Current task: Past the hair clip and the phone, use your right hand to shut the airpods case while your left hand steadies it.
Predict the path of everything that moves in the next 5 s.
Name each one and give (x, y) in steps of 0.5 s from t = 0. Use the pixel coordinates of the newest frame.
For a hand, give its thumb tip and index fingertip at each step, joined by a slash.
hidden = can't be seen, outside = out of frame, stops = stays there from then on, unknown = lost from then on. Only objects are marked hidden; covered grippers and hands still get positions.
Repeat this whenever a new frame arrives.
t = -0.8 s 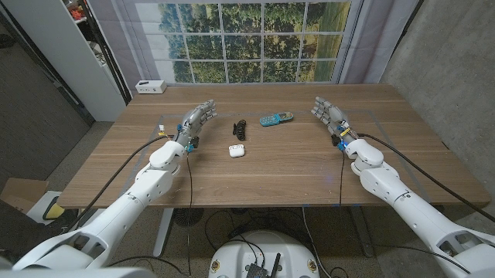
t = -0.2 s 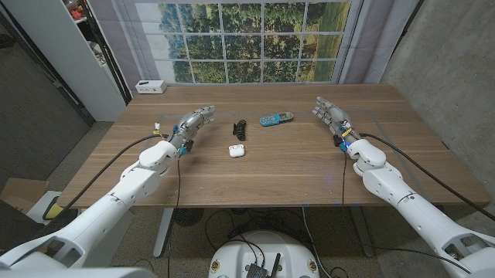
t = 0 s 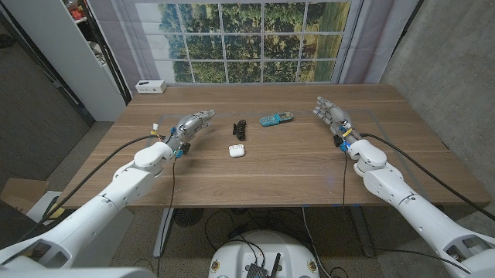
left hand: (210, 125)/(213, 111) (206, 128)/(211, 122) (210, 133)/(209, 130) (215, 138)/(209, 138) (221, 143)/(215, 146) (226, 145)/(220, 148) (230, 147)/(224, 149) (234, 148)/(227, 150) (237, 150)/(229, 150) (240, 150)/(231, 151) (243, 151)/(233, 152)
right hand: (314, 112)/(318, 97) (315, 112)/(318, 97) (316, 112)/(319, 98) (319, 113)/(322, 98) (326, 112)/(329, 97) (333, 112)/(337, 97) (338, 113)/(342, 98) (343, 114)/(348, 100) (348, 115)/(353, 100) (351, 115)/(357, 101) (355, 116)/(361, 102)

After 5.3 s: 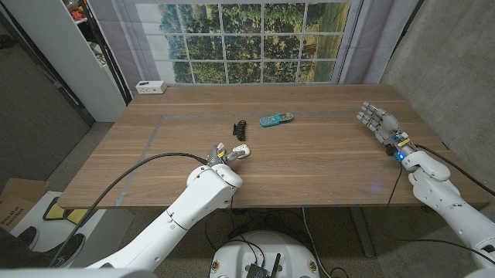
white airpods case: (241, 151) (241, 151) (241, 150) (242, 149) (245, 144) (256, 131) (266, 118) (282, 109) (292, 101) (299, 99) (301, 101)
left hand: (244, 152)/(234, 152) (241, 154)/(233, 152) (241, 153)/(233, 151) (242, 153)/(234, 152) (245, 149)/(237, 146) (255, 136)/(248, 133) (265, 123)/(258, 119) (279, 113)/(273, 108) (288, 105)/(283, 101) (294, 103)/(290, 98) (297, 104)/(293, 100)
right hand: (358, 117)/(364, 103) (361, 118)/(368, 104) (364, 119)/(370, 105) (364, 117)/(370, 103) (360, 116)/(365, 102) (356, 111)/(356, 97) (351, 107)/(346, 93) (336, 104)/(327, 92) (321, 105)/(314, 95) (312, 106)/(307, 98) (311, 105)/(308, 96)

